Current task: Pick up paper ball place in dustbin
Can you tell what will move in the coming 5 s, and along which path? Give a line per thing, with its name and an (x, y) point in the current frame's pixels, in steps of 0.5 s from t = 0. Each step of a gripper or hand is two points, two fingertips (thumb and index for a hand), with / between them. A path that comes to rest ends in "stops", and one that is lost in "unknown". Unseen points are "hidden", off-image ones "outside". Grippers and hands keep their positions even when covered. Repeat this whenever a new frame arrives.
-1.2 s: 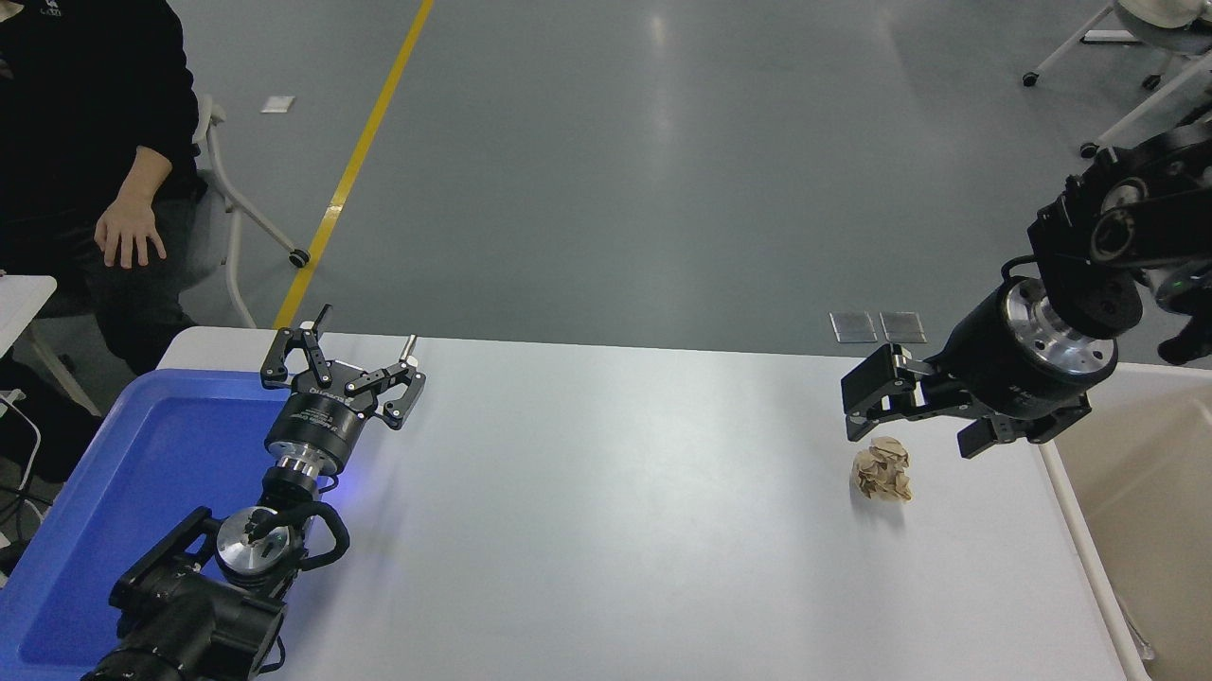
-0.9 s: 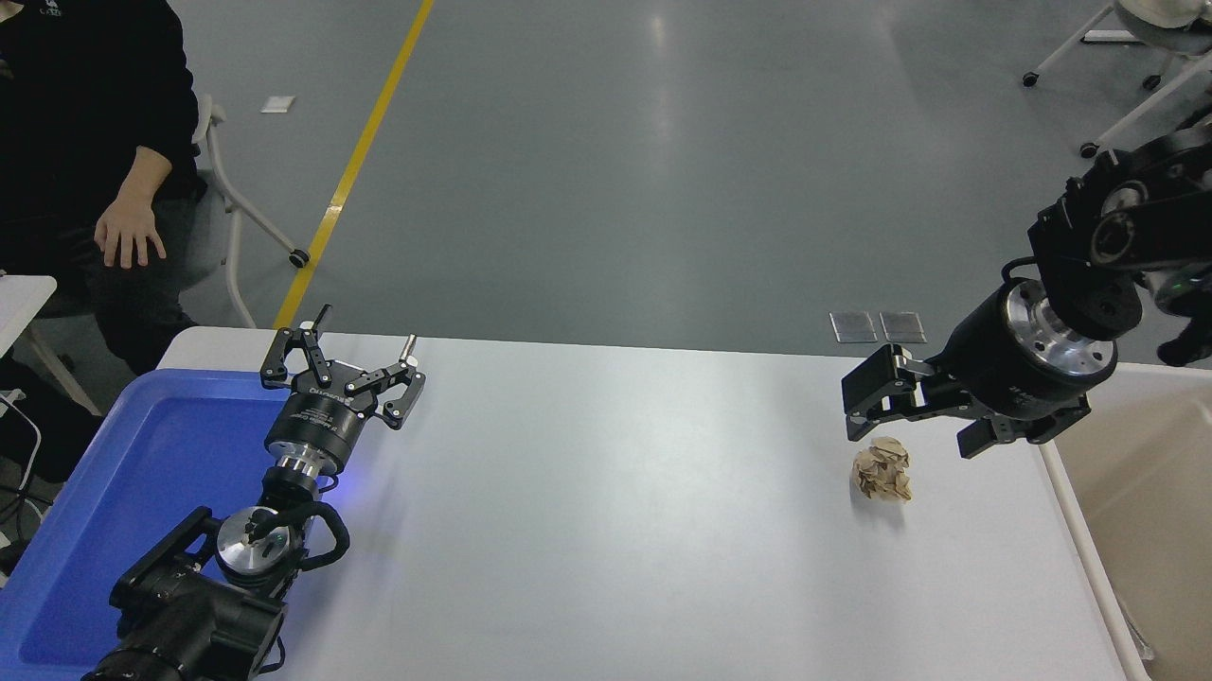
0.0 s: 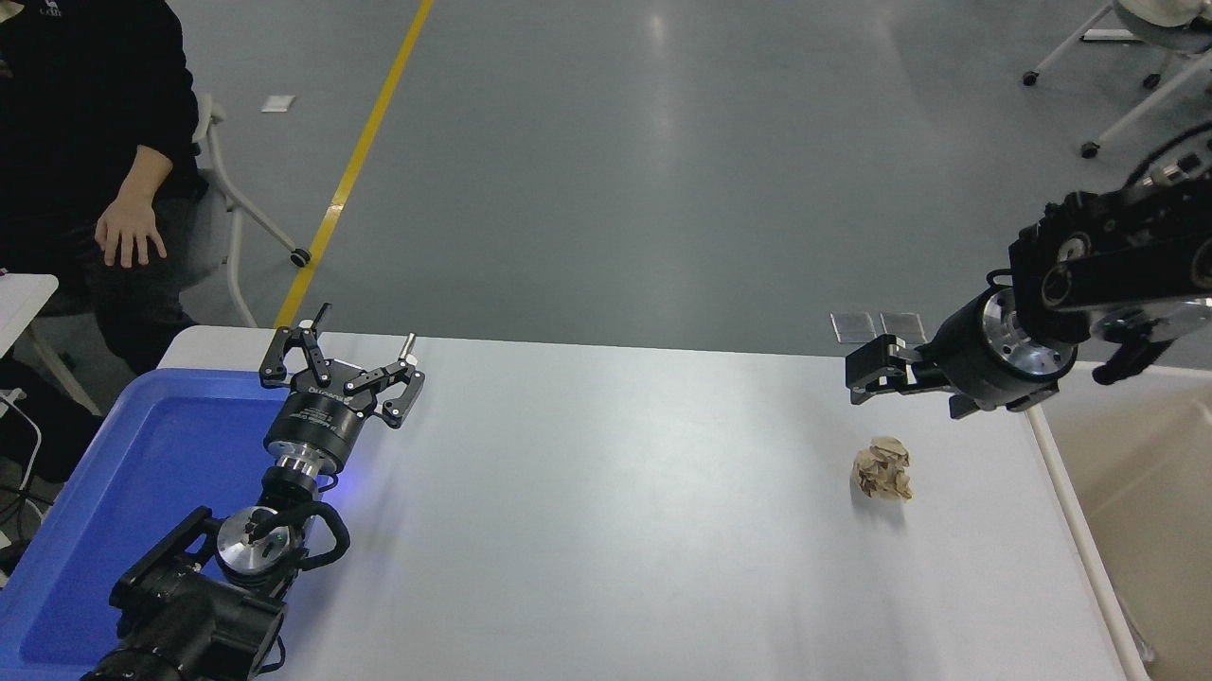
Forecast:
crumpled brown paper ball: (882, 469) (882, 469) (882, 469) (882, 469) (882, 469) (894, 457) (941, 401) (1050, 295) (1176, 177) hidden (1208, 431)
human hand (person in black) on the left: (97, 242)/(108, 265) (97, 242)/(108, 265) (97, 242)/(108, 267) (97, 242)/(108, 267) (10, 135)/(5, 156) (6, 104)/(0, 124) (105, 125)/(112, 141) (134, 131)/(146, 147) stops
robot's right gripper: (863, 392)/(953, 406) (860, 379)/(939, 388) (844, 418)/(917, 418) (865, 458)/(937, 455) (869, 463)/(887, 464) (886, 463)/(886, 463) (937, 408)/(937, 408) (1018, 304)/(1018, 304) (1178, 170)/(1178, 170) outside outside

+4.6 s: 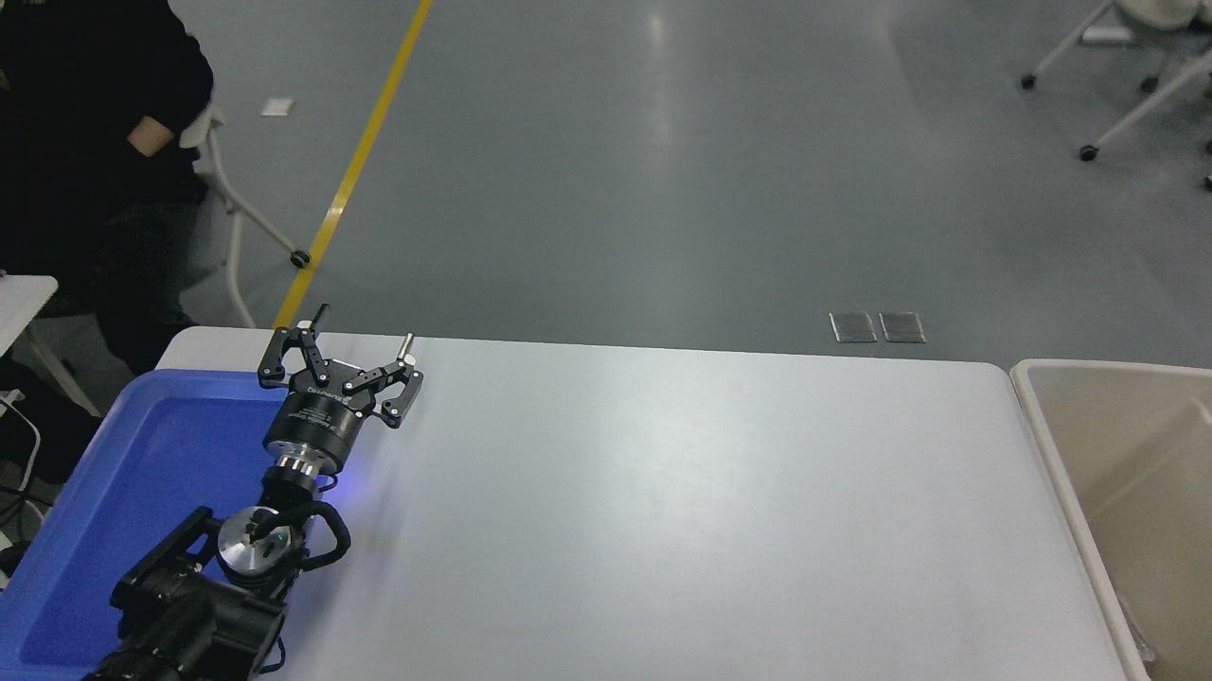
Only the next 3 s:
crumpled brown paper ball: hidden (1208, 431) (1177, 497) (1151, 550) hidden hidden hidden
human hand (person in black) on the left: (131, 138)/(144, 155) (129, 136)/(142, 153) (130, 135)/(143, 152) (131, 134)/(144, 151) (130, 134)/(144, 151) (133, 131)/(145, 147) (153, 121)/(159, 134)
robot's right gripper: outside outside outside outside outside (1128, 183)/(1109, 262) (978, 185)/(927, 254)

